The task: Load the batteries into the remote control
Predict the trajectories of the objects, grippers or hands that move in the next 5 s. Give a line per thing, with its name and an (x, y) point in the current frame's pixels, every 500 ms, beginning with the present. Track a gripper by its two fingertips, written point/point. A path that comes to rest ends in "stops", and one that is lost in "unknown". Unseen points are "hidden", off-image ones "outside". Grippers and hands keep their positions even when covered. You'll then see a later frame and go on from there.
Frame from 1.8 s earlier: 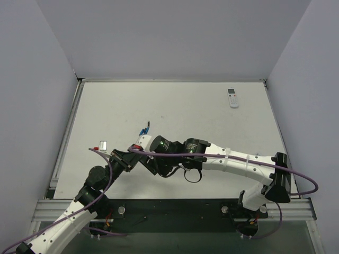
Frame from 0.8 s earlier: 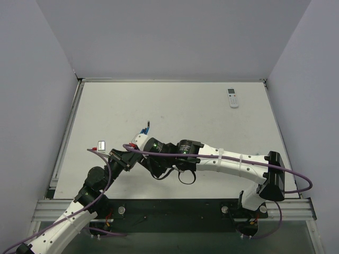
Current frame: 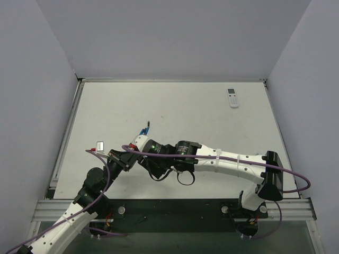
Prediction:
robot's left gripper: (141, 150)/(141, 150) (141, 150)/(141, 150) (141, 150)/(141, 149) (141, 149)/(141, 149) (141, 149)/(141, 148) (142, 150)/(142, 149) (146, 154)/(147, 153) stops
robot's right gripper: (152, 171)/(157, 164) (152, 172)/(156, 164) (152, 171)/(156, 164) (151, 172)/(157, 162) (148, 173)/(158, 158) (160, 175)/(165, 152) (165, 186)/(160, 167) (162, 187)/(156, 171) (160, 184)/(154, 169) (157, 181)/(152, 167) (156, 179)/(151, 168)

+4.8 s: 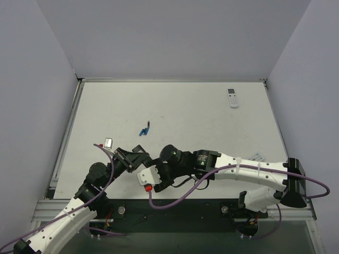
robot's right gripper: (156, 179)/(151, 167) (156, 179)/(152, 168) (153, 180)/(148, 169) (147, 180)/(143, 169) (151, 177)/(148, 165) (152, 173)/(150, 161) (154, 175)/(151, 159) (161, 178)/(157, 162) (161, 177)/(157, 165) stops

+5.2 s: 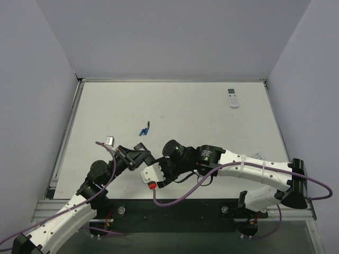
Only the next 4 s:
black remote control: (149, 159) (148, 160) (149, 161) (150, 162) (154, 164) (165, 172) stops
robot's left gripper: (150, 152)/(150, 151) (149, 153)/(149, 151) (149, 153)/(149, 152) (150, 154)/(152, 154) (154, 162)/(157, 162) (164, 165)/(170, 169) (167, 157)/(178, 163) (97, 133)/(114, 127) (76, 141)/(95, 133)
robot's right gripper: (159, 176)/(156, 167) (158, 175)/(154, 167) (158, 176)/(155, 162) (170, 156)/(184, 138) (198, 143)/(219, 142) (210, 141)/(232, 144) (224, 141)/(246, 145) (236, 142)/(260, 146) (248, 141)/(273, 145)

